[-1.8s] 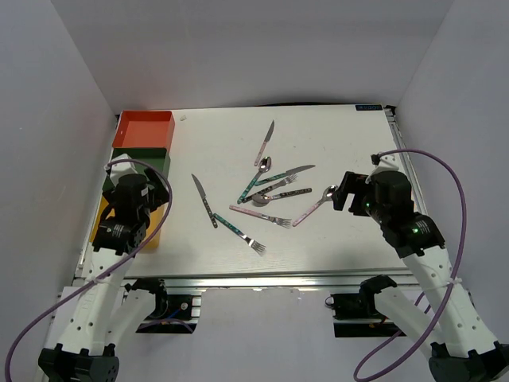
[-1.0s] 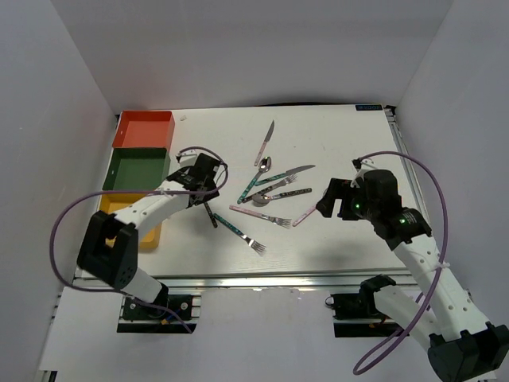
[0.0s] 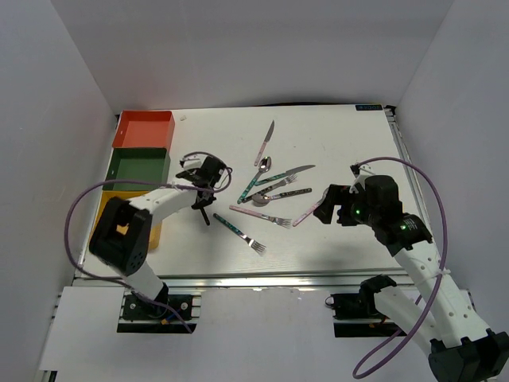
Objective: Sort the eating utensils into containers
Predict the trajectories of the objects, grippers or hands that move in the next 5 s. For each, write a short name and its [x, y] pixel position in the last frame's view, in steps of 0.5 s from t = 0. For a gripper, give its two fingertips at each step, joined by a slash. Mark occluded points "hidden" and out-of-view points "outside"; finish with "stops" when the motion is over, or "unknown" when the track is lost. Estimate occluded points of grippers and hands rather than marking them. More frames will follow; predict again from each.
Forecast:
black-handled knife: [197, 197] [149, 204] [124, 210] [124, 214] [131, 219] stops
pink-handled knife: [265, 142] [265, 142] [265, 142] [265, 142] [265, 142] [265, 142] [265, 142] [265, 142] [265, 142] [255, 140] [193, 147]
robot's left gripper: [198, 203]/[201, 202] [146, 193]/[148, 191] [119, 215]/[122, 213] [128, 218]/[130, 216] [120, 223]/[134, 213] [116, 213]/[138, 195] [191, 147]/[216, 141] [243, 145]/[261, 146] [258, 148]/[265, 150] [254, 148]/[254, 148] [196, 131]/[196, 131]
robot's right gripper: [315, 211]/[337, 212] [312, 211]/[333, 210] [305, 210]/[325, 210] [301, 210]/[321, 209] [299, 210]/[319, 209] [296, 207]/[317, 208] [300, 179]/[323, 187] [315, 208]/[338, 216] [315, 213]/[338, 219] [312, 214]/[335, 219] [309, 215]/[331, 220]

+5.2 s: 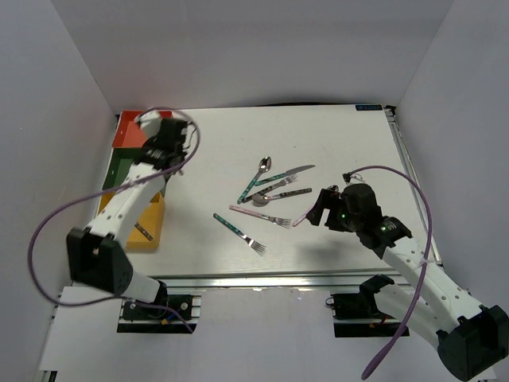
pink-handled knife: [171, 150] [132, 202] [131, 216] [131, 222] stops
robot's left gripper: [169, 154]/[169, 154] [133, 207]/[133, 207] [132, 216]/[133, 215] [114, 224]/[137, 208] [131, 207]/[156, 193] [160, 204]/[186, 196] [163, 199]/[189, 191] [227, 161]/[249, 164] [266, 172]/[274, 178] [269, 174]/[277, 179] [279, 174]/[281, 175]
robot's right gripper: [308, 215]/[330, 219] [303, 218]/[325, 221] [300, 212]/[321, 216] [297, 212]/[318, 215] [290, 216]/[313, 217] [298, 201]/[323, 206] [292, 192]/[315, 198] [311, 195]/[332, 201] [323, 204]/[345, 209] [320, 209]/[342, 213] [321, 208]/[343, 213]

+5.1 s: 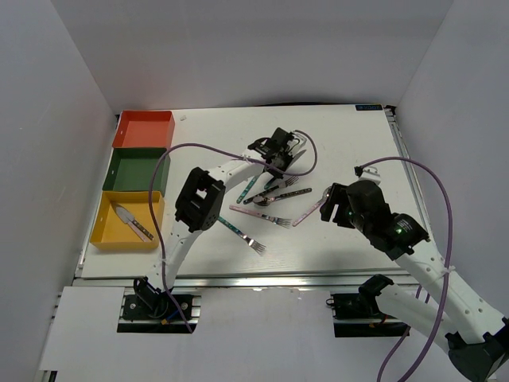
green-handled knife: [285, 169] [230, 161] [137, 195] [126, 216] [133, 222] stops
pink-handled spoon: [316, 205] [316, 205] [316, 205] [316, 205] [316, 205] [315, 205] [312, 205] [303, 210] [263, 215] [252, 209] [148, 165]
robot's left gripper: [279, 173]/[281, 174] [241, 138]/[243, 138] [126, 197]/[128, 195] [121, 218]/[123, 217] [113, 224]/[134, 208] [128, 207]/[152, 192] [136, 204]/[161, 190] [211, 190]/[234, 184] [251, 182]/[264, 178] [241, 180]/[241, 179] [122, 153]/[123, 153]
robot's right gripper: [322, 208]/[343, 212] [321, 208]/[343, 212] [312, 209]/[334, 211] [307, 206]/[328, 208] [304, 204]/[328, 206] [313, 206]/[333, 214] [311, 206]/[314, 207] [300, 212]/[302, 212] [260, 211]/[262, 210] [250, 212]/[271, 204] [283, 196]/[307, 193]

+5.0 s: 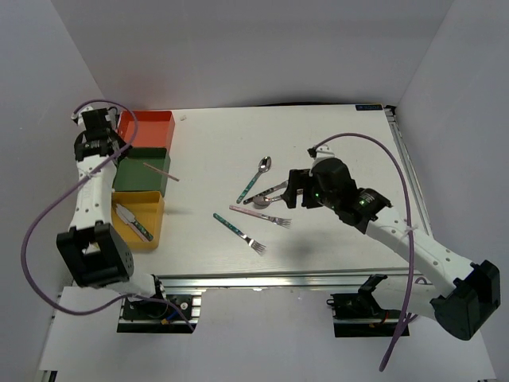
pink-handled spoon: [148, 166] [124, 149] [126, 157] [130, 174] [130, 174] [130, 174] [132, 176] [136, 176] stops
robot's left gripper: [122, 153]/[123, 153] [96, 137]/[97, 137] [97, 143]/[99, 142] [90, 149]/[111, 136] [93, 149]/[115, 132] [118, 178]/[131, 166] [127, 180]/[133, 175] [130, 170]/[134, 167] [130, 173]/[140, 165] [127, 168]/[134, 163] [130, 169]/[133, 167]
robot's right gripper: [283, 196]/[307, 193] [286, 203]/[310, 197] [285, 204]/[308, 197] [285, 204]/[308, 198] [276, 210]/[297, 205] stops

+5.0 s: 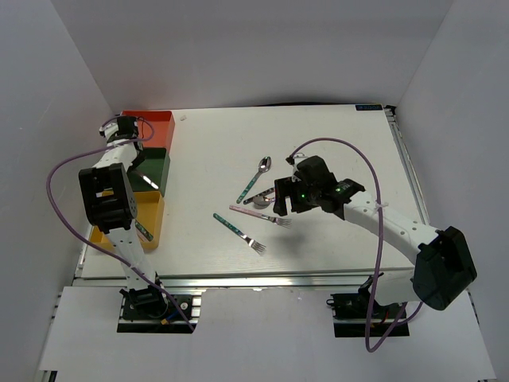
green-handled spoon: [255, 179] [255, 179] [255, 179] [255, 179] [255, 179] [242, 174] [195, 164] [137, 164] [141, 172] [144, 175] [145, 175]
robot's left gripper: [130, 169]/[133, 167] [132, 177]/[140, 171] [136, 144]/[159, 130] [236, 153]/[254, 157] [246, 177]/[256, 180] [246, 184]/[246, 184] [188, 164]/[188, 164] [135, 180]/[135, 180] [140, 165]/[140, 165] [136, 176]/[149, 166] [153, 159]/[179, 149]
robot's right gripper: [274, 209]/[295, 204] [274, 209]/[295, 204] [282, 201]/[307, 200] [296, 201]/[320, 206] [299, 205]/[322, 208] [299, 208]/[322, 211] [299, 208]/[323, 210] [294, 209]/[317, 210] [292, 209]/[314, 210] [292, 208]/[316, 209] [282, 198]/[303, 191]

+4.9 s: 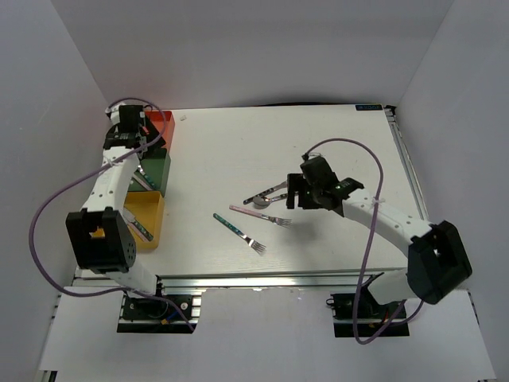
black-handled spoon: [281, 196] [281, 196] [282, 199] [283, 201] [275, 191] [254, 198] [254, 194] [252, 189] [246, 188] [192, 181] [128, 154]
robot's left gripper: [134, 159]/[156, 145] [163, 200]/[188, 193] [166, 196]/[191, 190] [166, 196]/[191, 190] [186, 193]/[207, 186] [242, 181]/[254, 177] [240, 181]/[255, 175] [236, 182]/[252, 174] [242, 186]/[248, 180] [225, 180]/[225, 180] [128, 165]/[129, 165]
robot's right gripper: [287, 203]/[310, 203] [285, 202]/[299, 186] [284, 202]/[292, 190] [289, 204]/[290, 201] [286, 201]/[287, 199] [252, 201]/[254, 200] [253, 196]/[255, 195] [255, 194]/[257, 193] [246, 192]/[248, 191] [238, 193]/[258, 183] [269, 199]/[291, 191]

